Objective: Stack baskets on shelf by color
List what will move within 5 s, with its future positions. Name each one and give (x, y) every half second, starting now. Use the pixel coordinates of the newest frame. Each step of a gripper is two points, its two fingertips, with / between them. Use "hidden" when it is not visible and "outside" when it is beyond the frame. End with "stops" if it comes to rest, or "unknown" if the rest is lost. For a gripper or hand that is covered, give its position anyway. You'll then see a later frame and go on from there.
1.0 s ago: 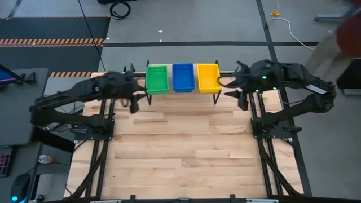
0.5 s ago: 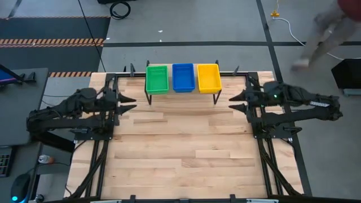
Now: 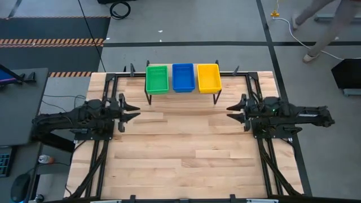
robot's left gripper: (140, 108)/(140, 113) (145, 117)/(144, 121) stops
robot's right gripper: (227, 115)/(226, 109) (222, 121)/(221, 116) stops

